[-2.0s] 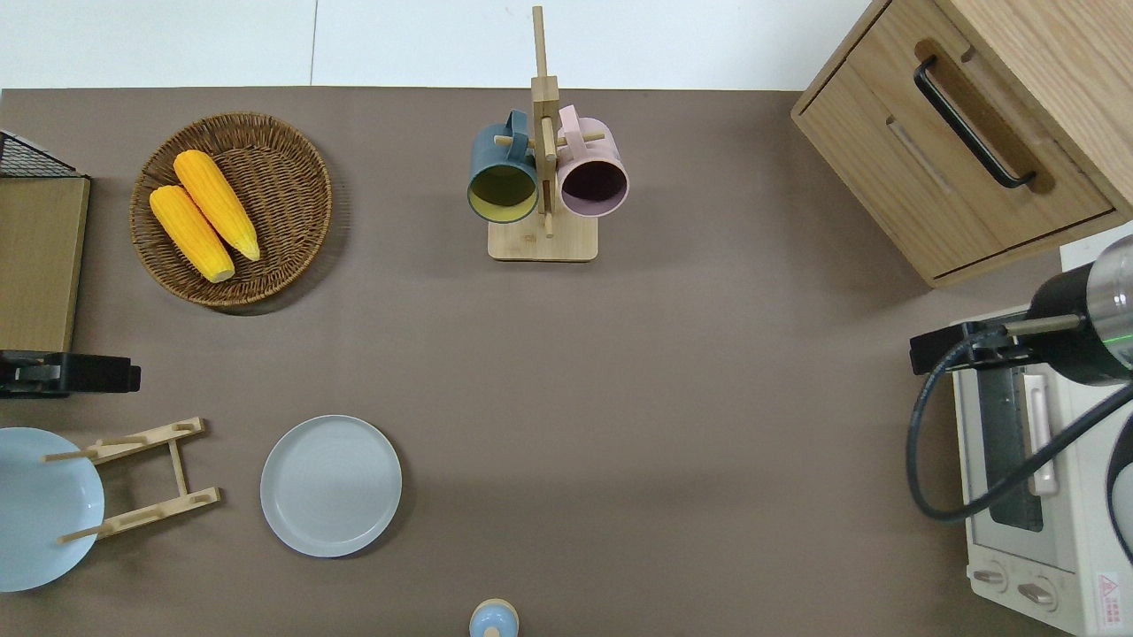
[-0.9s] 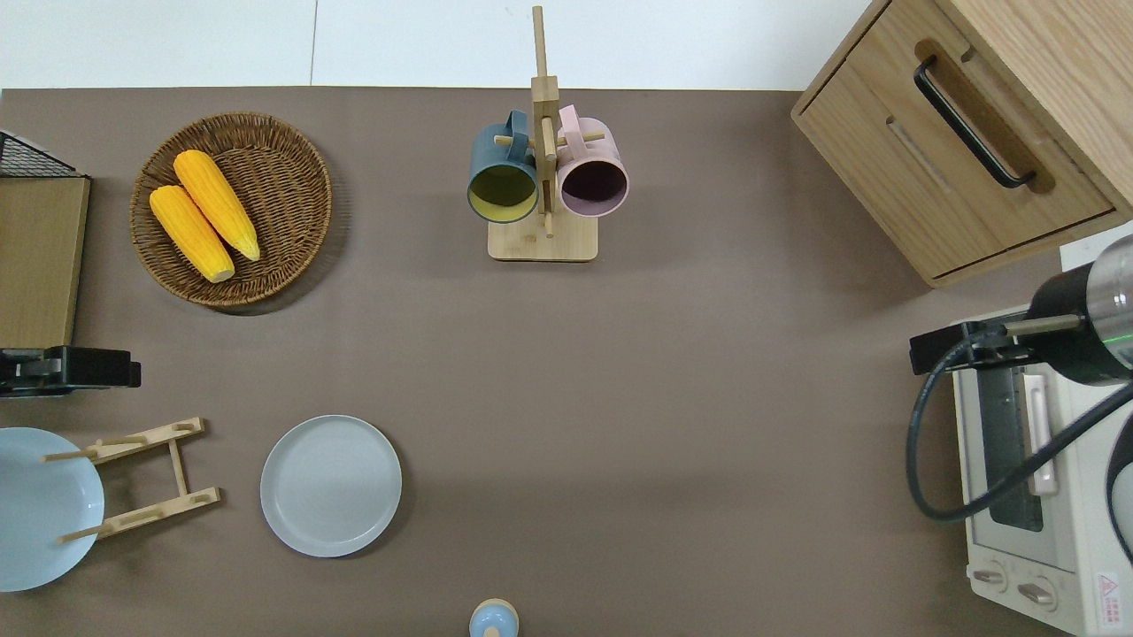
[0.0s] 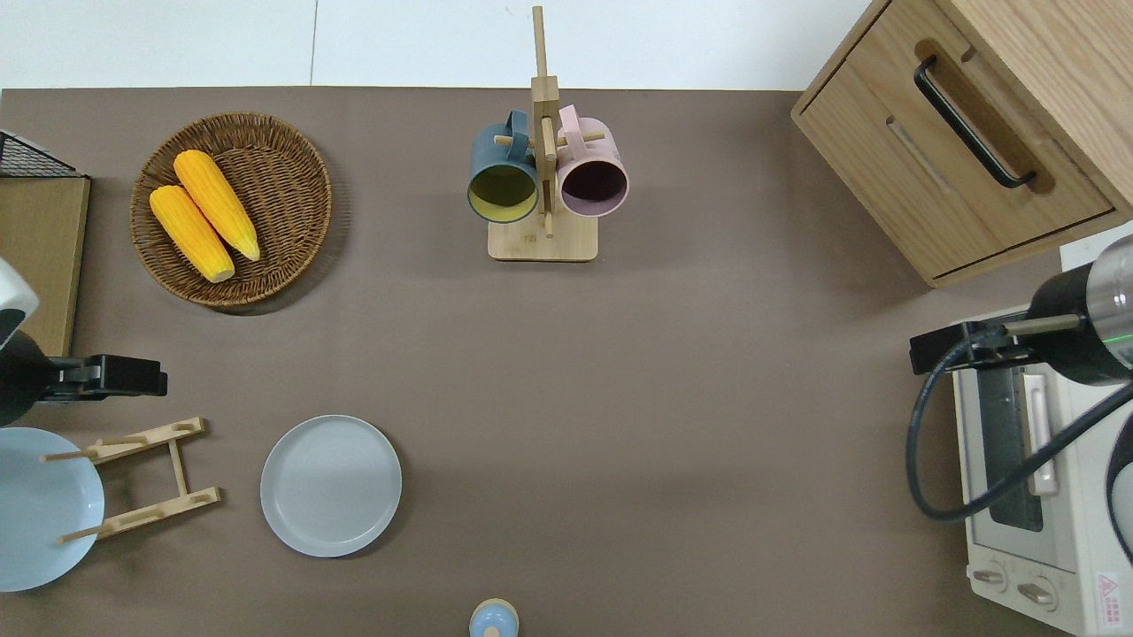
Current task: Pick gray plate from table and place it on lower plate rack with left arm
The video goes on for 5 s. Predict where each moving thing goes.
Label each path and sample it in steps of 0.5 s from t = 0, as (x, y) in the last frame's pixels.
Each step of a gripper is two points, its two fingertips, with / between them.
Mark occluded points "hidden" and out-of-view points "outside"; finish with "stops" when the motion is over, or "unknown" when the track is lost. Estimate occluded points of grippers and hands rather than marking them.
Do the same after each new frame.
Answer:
robot's left gripper: (162, 386)/(70, 395) (199, 388)/(115, 397) (228, 395)/(151, 403) (248, 419)/(175, 427) (271, 442)/(201, 449) (289, 453)/(223, 459) (301, 461)/(236, 465) (307, 463)/(243, 466) (317, 462)/(254, 465) stops

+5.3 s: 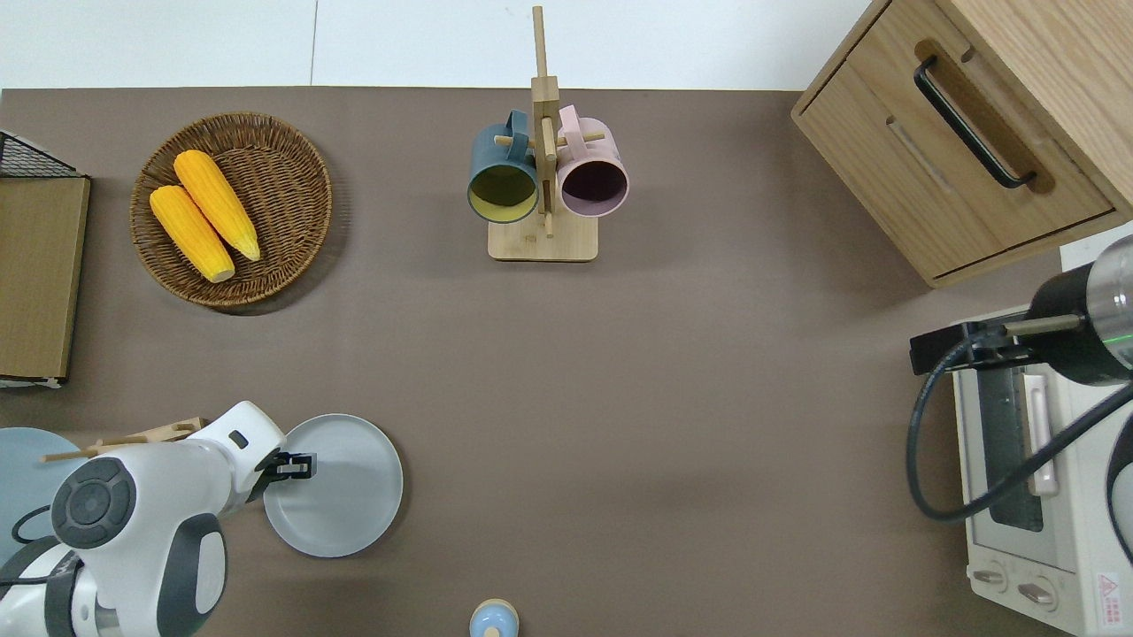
gray plate: (333, 485) (347, 462) (349, 464) (347, 460) (341, 456) (332, 455) (314, 455) (274, 451) (219, 457) (151, 468) (79, 474)
robot's left gripper: (305, 462)/(276, 463) (295, 462)/(287, 462) (296, 464)/(287, 464) (286, 459)/(280, 459) (278, 456)/(273, 456) (269, 457)/(263, 457) (246, 456)/(240, 456) (194, 450)/(186, 451) (134, 457)/(126, 457) (40, 475)/(30, 475) outside

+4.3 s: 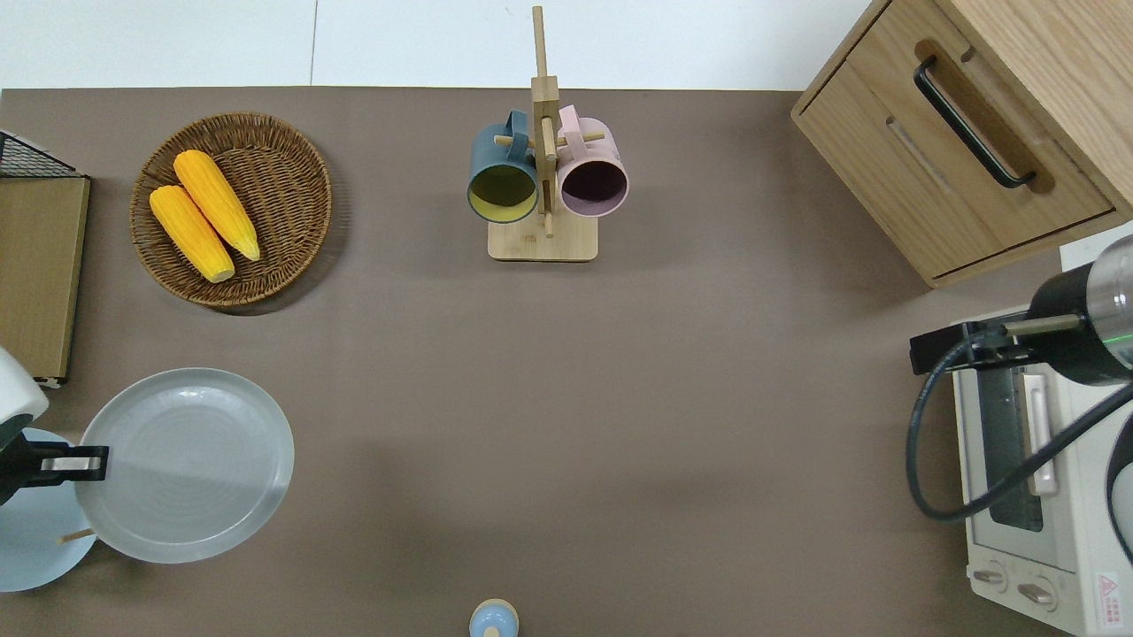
gray plate: (184, 465) (112, 472) (41, 478) (47, 481) hidden hidden (109, 474) (118, 472) stops
robot's left gripper: (91, 466)/(82, 466) outside outside outside outside (24, 505)/(14, 507) (35, 499)/(26, 502) (50, 499)/(41, 501) (49, 504)/(40, 506) (44, 502)/(35, 505) (37, 499)/(33, 500)

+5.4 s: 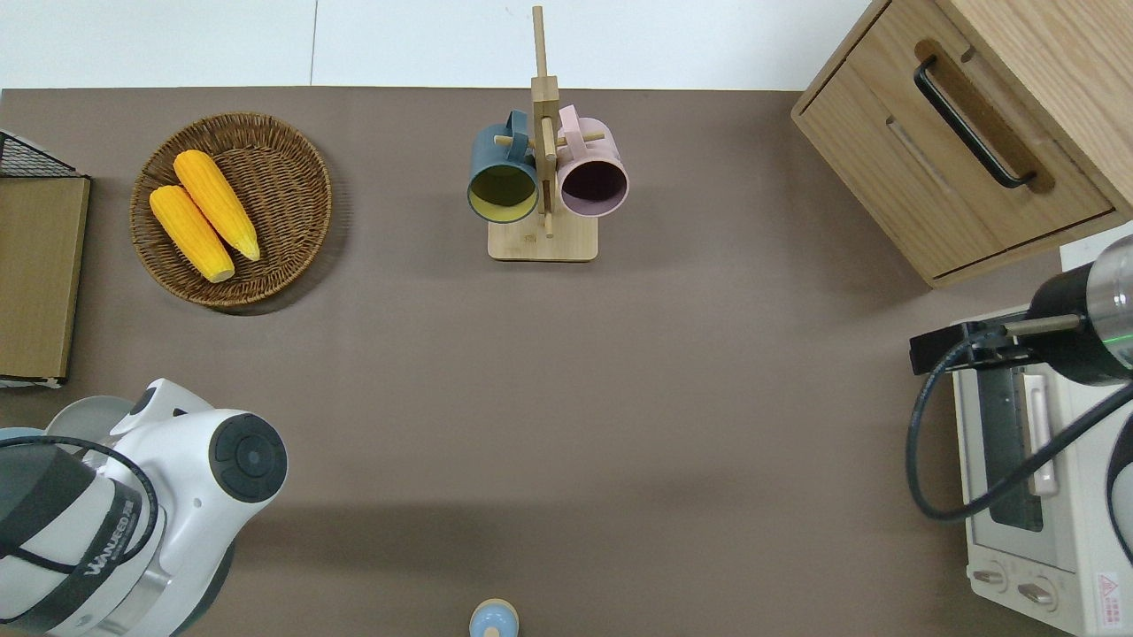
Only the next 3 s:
robot's left gripper: (39, 498)/(36, 499) (56, 495)/(50, 496) (96, 476)/(16, 498) (119, 425)/(8, 459) (181, 379)/(72, 407) (226, 372)/(126, 393) (232, 375)/(132, 387)

